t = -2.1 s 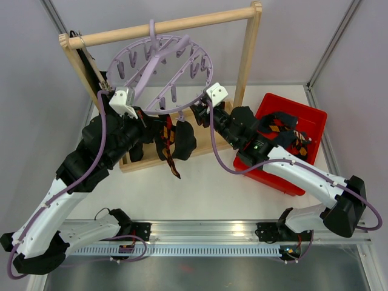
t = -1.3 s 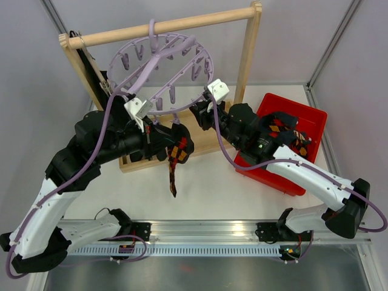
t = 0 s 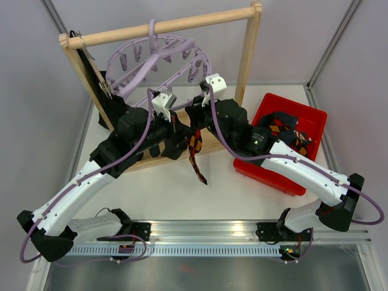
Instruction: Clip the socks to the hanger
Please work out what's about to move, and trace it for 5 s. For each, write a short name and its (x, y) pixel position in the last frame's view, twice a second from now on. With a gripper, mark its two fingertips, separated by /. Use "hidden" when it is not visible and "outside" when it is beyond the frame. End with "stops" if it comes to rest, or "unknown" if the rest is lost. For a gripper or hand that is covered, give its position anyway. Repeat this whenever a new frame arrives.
red-orange argyle sock: (195, 147) (195, 147) (192, 146) (188, 146) (178, 145) (163, 146) (154, 149) (150, 152) stops
robot's left gripper: (192, 129)/(192, 129) (191, 128)/(191, 128) (187, 125)/(187, 125) (186, 124)/(186, 124) (174, 120)/(174, 120) (158, 124)/(158, 124) (145, 128)/(145, 128) (141, 131)/(141, 131) (140, 132)/(140, 132) (141, 132)/(141, 132) (143, 131)/(143, 131)
robot's right gripper: (188, 107)/(192, 105) (188, 107)/(192, 105) (189, 107)/(193, 105) (183, 109)/(198, 104) (196, 106)/(218, 102) (236, 113)/(259, 115) (261, 123)/(280, 128) (267, 132)/(282, 138) (268, 117)/(279, 122) (269, 113)/(279, 118) (276, 116)/(276, 117)

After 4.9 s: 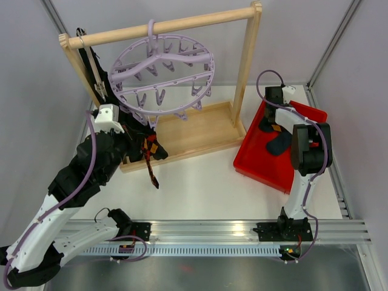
red-orange argyle sock: (150, 152) (156, 150) (175, 146) (177, 151) (186, 145) (189, 144) stops
red-orange argyle sock: (289, 132) (289, 132) (289, 132) (289, 132) (289, 132) (288, 126) (286, 120) (286, 115) (284, 114) (281, 116) (278, 118)
robot's left gripper: (143, 131)/(143, 131) (142, 132)/(143, 132) (141, 132)/(147, 132) (142, 132)/(147, 132) (141, 133)/(147, 133) (147, 128)/(153, 130) (193, 115)/(200, 120) (242, 118)/(251, 126) (262, 112)/(272, 121) (266, 105)/(276, 113) (267, 103)/(278, 111)
robot's right gripper: (274, 116)/(277, 117) (278, 116)/(278, 116) (269, 114)/(280, 119) (270, 118)/(279, 121) (276, 120)/(276, 120) (283, 109)/(283, 109) (290, 102)/(290, 102) (292, 96)/(292, 96) (284, 97)/(284, 97) stops

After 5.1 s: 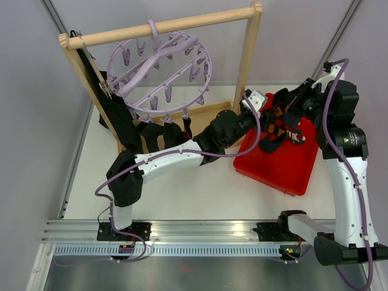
red-orange argyle sock: (190, 144) (190, 144) (190, 144) (190, 144) (190, 144) (180, 149) (171, 152) (167, 152) stops
red-orange argyle sock: (278, 118) (276, 119) (272, 119) (252, 123) (215, 125) (189, 129) (174, 133) (169, 135) (167, 135) stops
robot's left gripper: (267, 102)/(278, 111) (269, 100)/(279, 108) (275, 102)/(275, 102) (256, 112)/(256, 112) (214, 115)/(214, 115) (184, 120)/(184, 120) (169, 122)/(169, 122) (164, 123)/(164, 123) (163, 123)/(163, 123) (160, 122)/(160, 122) (160, 122)/(160, 122)
robot's right gripper: (281, 96)/(281, 96) (279, 97)/(279, 97) (279, 98)/(279, 98) (275, 96)/(289, 101) (268, 93)/(282, 97) (242, 95)/(255, 95) (218, 104)/(231, 98) (204, 110)/(215, 100) (189, 118)/(199, 106) (190, 114)/(202, 103) (196, 113)/(208, 100)

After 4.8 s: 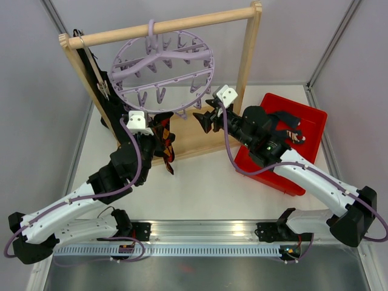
red-orange argyle sock: (165, 135) (165, 135) (164, 135) (164, 135) (164, 135) (164, 135) (165, 137) (174, 142) (184, 147) (187, 146) (188, 144)
robot's left gripper: (160, 122)/(160, 122) (159, 122)/(159, 122) (158, 122)/(158, 122) (157, 122)/(157, 122) (157, 122)/(157, 122) (157, 122)/(157, 122) (160, 124)/(160, 124) (177, 132)/(177, 132) (186, 135)/(186, 135) (187, 132)/(187, 132) (188, 130)/(188, 130)
robot's right gripper: (194, 113)/(205, 101) (201, 112)/(212, 99) (196, 114)/(207, 101) (193, 112)/(203, 99) (191, 109)/(201, 95) (192, 104)/(197, 97) (194, 101)/(196, 98) (189, 105)/(192, 102) stops

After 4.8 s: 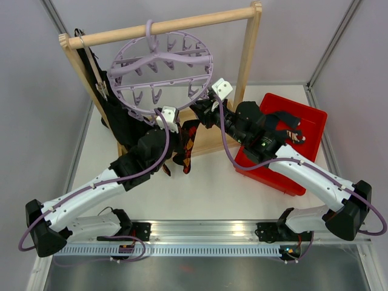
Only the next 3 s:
red-orange argyle sock: (188, 145) (188, 143) (189, 142) (188, 141) (188, 140) (196, 137) (204, 133)
robot's left gripper: (188, 131)/(188, 131) (189, 129)/(189, 129) (190, 129)/(190, 129) (189, 127)/(189, 127) (189, 127)/(189, 127) (185, 127)/(193, 129) (170, 133)/(184, 138)
robot's right gripper: (191, 105)/(194, 102) (191, 105)/(194, 102) (191, 105)/(194, 102) (190, 105)/(193, 103) (183, 112)/(197, 99) (188, 114)/(207, 99) (215, 128)/(237, 122)

